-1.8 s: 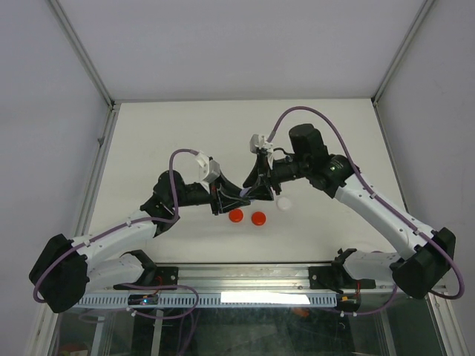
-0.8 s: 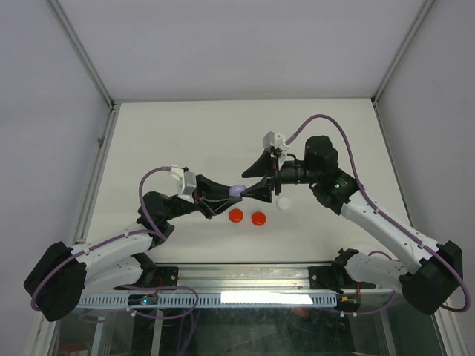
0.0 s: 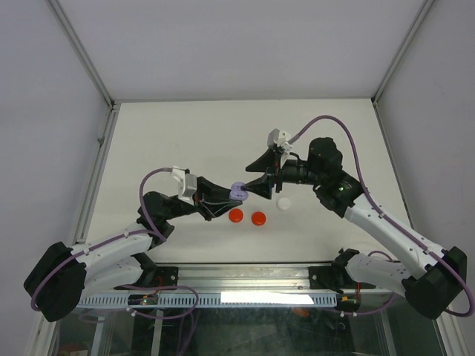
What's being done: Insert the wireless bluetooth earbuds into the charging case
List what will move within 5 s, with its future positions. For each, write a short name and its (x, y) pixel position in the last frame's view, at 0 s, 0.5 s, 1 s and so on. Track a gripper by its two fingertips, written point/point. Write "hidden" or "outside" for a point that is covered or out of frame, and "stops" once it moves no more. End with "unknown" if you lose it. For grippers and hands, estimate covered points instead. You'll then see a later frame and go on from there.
purple charging case: (238, 192) (231, 189) (225, 187) stops
purple earbud: hidden hidden hidden (264, 162) hidden (265, 170) (265, 181) (266, 184) (268, 182) (271, 184) (274, 188)
robot's left gripper: (241, 195)/(242, 200) (233, 192)/(235, 197) (226, 189)/(229, 193) stops
robot's right gripper: (242, 185)/(245, 169) (245, 173)/(253, 159) (257, 161)/(269, 156) (263, 153)/(272, 151) (264, 159)/(270, 157) (264, 163)/(267, 162) (264, 184)/(269, 182) (265, 183)/(269, 181) (266, 178)/(268, 177) (265, 177)/(267, 175) (260, 168)/(262, 167)

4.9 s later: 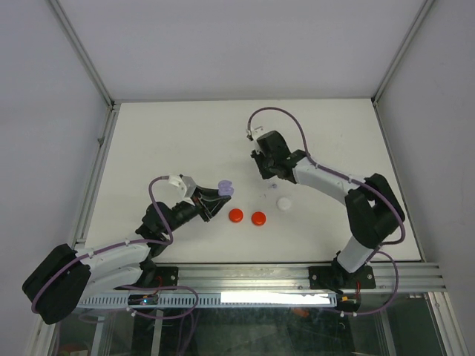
robot's left gripper: (227, 192)/(230, 195) (227, 191)/(230, 195) (225, 190)/(228, 194) (224, 190)/(227, 194) (223, 190)/(227, 193) (223, 191)/(226, 194) (225, 188)/(228, 192) (229, 184)/(231, 189) stops
robot's right gripper: (262, 171)/(264, 170) (258, 182)/(260, 181) (258, 195)/(261, 193) (258, 196)/(264, 193) (259, 195)/(262, 193) (261, 193)/(264, 191) (257, 160)/(260, 159) (241, 164)/(243, 162) (227, 174)/(229, 172) (223, 178)/(226, 176) (221, 181)/(225, 178)

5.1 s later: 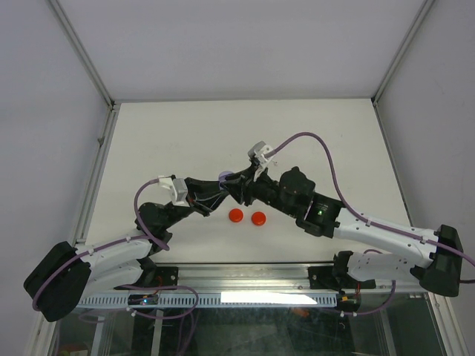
purple charging case: (226, 179) (223, 181) (218, 185) (215, 185) (215, 186) (215, 186) (215, 186) (217, 188) (223, 192) (231, 197) (234, 199)
robot's left gripper: (230, 182)/(233, 187) (226, 183)/(229, 187) (219, 187)/(222, 190) (217, 188)/(220, 192) (217, 189)/(220, 192) (217, 189)/(220, 193) (217, 189)/(220, 193) (217, 190)/(221, 194) (224, 194)/(226, 198) (234, 199)/(235, 205) (236, 202)/(237, 208)
robot's right gripper: (221, 182)/(225, 178) (226, 181)/(236, 171) (251, 175)/(265, 169) (272, 187)/(282, 184) (273, 192)/(281, 191) (273, 190)/(280, 188) (273, 188)/(278, 186) (276, 188)/(278, 188) (265, 180)/(267, 178) (254, 188)/(255, 185) (245, 199)/(245, 196)

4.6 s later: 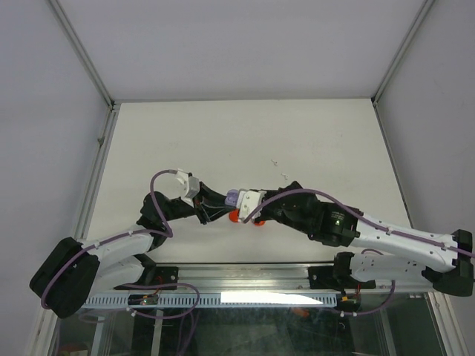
robot's right gripper: (249, 194)/(250, 190) (244, 200)/(244, 197) (242, 202)/(242, 199) (241, 205)/(241, 202) (242, 214)/(240, 201) (246, 215)/(247, 192) (243, 201)/(248, 179) (235, 201)/(235, 183) (236, 205)/(234, 190) (238, 206)/(236, 191) (239, 196)/(247, 182)

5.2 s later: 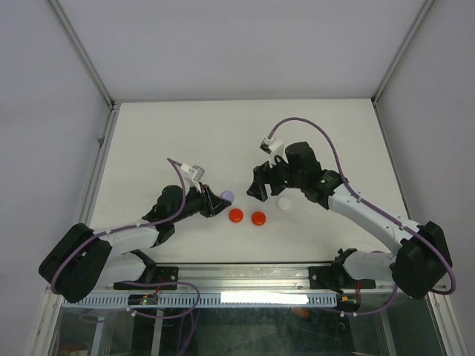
robot's left gripper: (227, 201)/(230, 202) (225, 203)/(229, 203) (219, 204)/(228, 202) (207, 203)/(223, 199) (202, 199)/(221, 194) (204, 198)/(222, 193) (223, 191)/(237, 191) (236, 197)/(244, 201) (240, 204)/(244, 208) (244, 211)/(247, 213) (245, 214)/(246, 215)
robot's right gripper: (248, 192)/(261, 181) (263, 189)/(281, 183) (271, 195)/(290, 191) (276, 201)/(295, 198) (279, 207)/(294, 204) (277, 207)/(289, 204) (257, 205)/(266, 195) (250, 212)/(253, 197) (249, 216)/(249, 201) stops

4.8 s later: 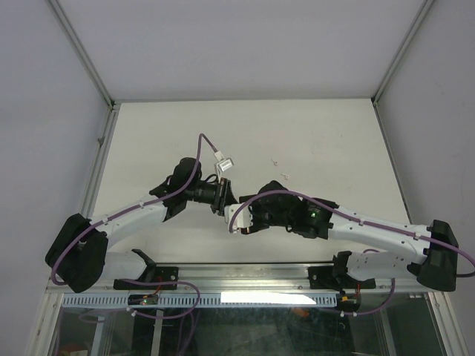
robot's left gripper: (245, 214)/(247, 215) (244, 210)/(245, 212) (234, 205)/(235, 208) (230, 194)/(231, 199) (230, 193)/(231, 199) (231, 196)/(232, 202) (231, 197)/(232, 205) (233, 195)/(234, 205) (235, 199)/(236, 206) stops
robot's right gripper: (246, 217)/(245, 202) (248, 221)/(246, 197) (248, 213)/(253, 188) (235, 197)/(242, 178) (231, 197)/(233, 184) (230, 198)/(230, 194) (232, 199)/(232, 196) (234, 202)/(234, 198) (235, 202)/(235, 199) (235, 203)/(235, 194) (235, 200)/(236, 189)

